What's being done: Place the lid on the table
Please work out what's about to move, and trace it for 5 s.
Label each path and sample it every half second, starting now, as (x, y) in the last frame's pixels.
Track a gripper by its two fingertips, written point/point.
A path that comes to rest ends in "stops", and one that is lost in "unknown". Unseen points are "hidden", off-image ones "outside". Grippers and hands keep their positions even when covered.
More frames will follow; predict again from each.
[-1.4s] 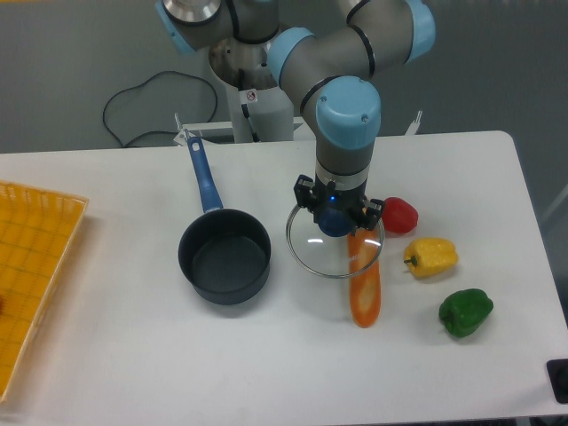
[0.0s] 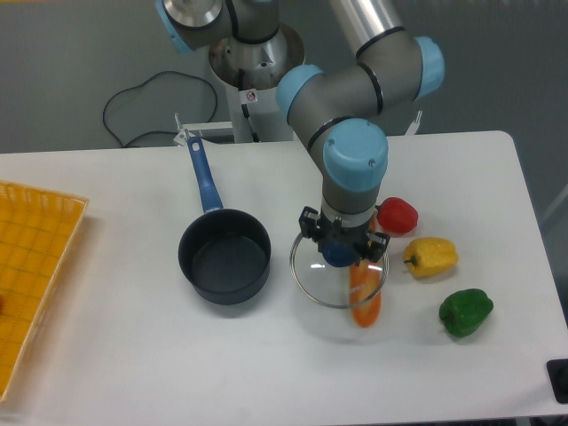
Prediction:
glass lid with blue knob: (339, 269) (336, 298) (332, 311) (323, 320) (311, 328) (305, 328) stops
gripper: (348, 258)/(329, 252) (346, 290)/(327, 284) (340, 304)/(321, 298) (332, 312)/(313, 307) (318, 323)/(299, 319) (312, 325)/(294, 321) (311, 326)/(292, 321) (310, 327)/(291, 322) (315, 328)/(287, 321) (323, 329)/(281, 318) (326, 325)/(279, 313)

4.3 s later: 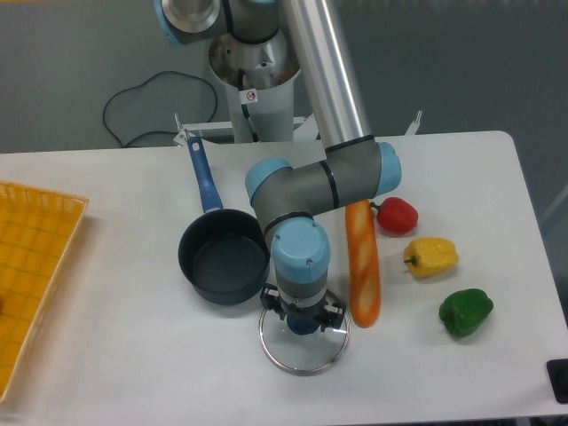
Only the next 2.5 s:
gripper: (320, 329)/(283, 319) (323, 328)/(280, 317) (327, 307)/(278, 296) (336, 281)/(288, 269) (346, 279)/(303, 255) (376, 265)/(333, 237)

